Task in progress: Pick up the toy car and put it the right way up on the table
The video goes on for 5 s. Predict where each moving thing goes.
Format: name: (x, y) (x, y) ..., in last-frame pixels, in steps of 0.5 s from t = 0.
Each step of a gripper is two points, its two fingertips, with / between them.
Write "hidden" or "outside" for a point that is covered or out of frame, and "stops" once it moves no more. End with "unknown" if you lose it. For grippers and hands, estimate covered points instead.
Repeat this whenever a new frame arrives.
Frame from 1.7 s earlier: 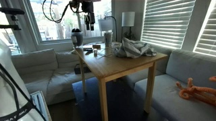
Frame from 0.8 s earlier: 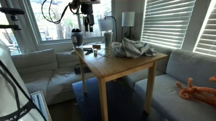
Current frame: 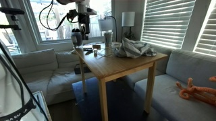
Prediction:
gripper: (87, 40)/(84, 40) (87, 41)/(84, 41) (89, 46)/(85, 45) (89, 47)/(85, 46) (84, 45)/(80, 44) (81, 46)/(78, 45) (85, 47)/(81, 46) (88, 48)/(83, 46) (88, 49)/(83, 48) (89, 51)/(84, 50) (89, 51)/(87, 51)

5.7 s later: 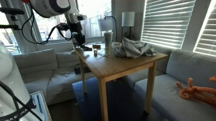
dark toy car: (87, 49) (81, 43) (79, 43) (81, 42) (83, 48) (86, 56) (87, 57) (90, 53) (99, 53) (103, 57) (105, 60)
gripper: (84, 48)/(82, 47) (78, 41)/(77, 40) (77, 42)/(75, 41) (79, 39)/(78, 37) (82, 48)/(82, 45) (83, 55)/(85, 52) (85, 56)/(87, 53) (86, 53)/(89, 50) (97, 51)/(101, 49) (103, 54)/(106, 53) (103, 56)/(112, 53)

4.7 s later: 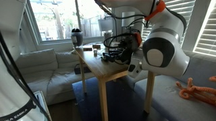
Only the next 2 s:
gripper: (103, 55)/(108, 53) (104, 56)/(114, 52) (102, 48)/(110, 42) (95, 33)/(100, 29) (88, 29)/(89, 27)

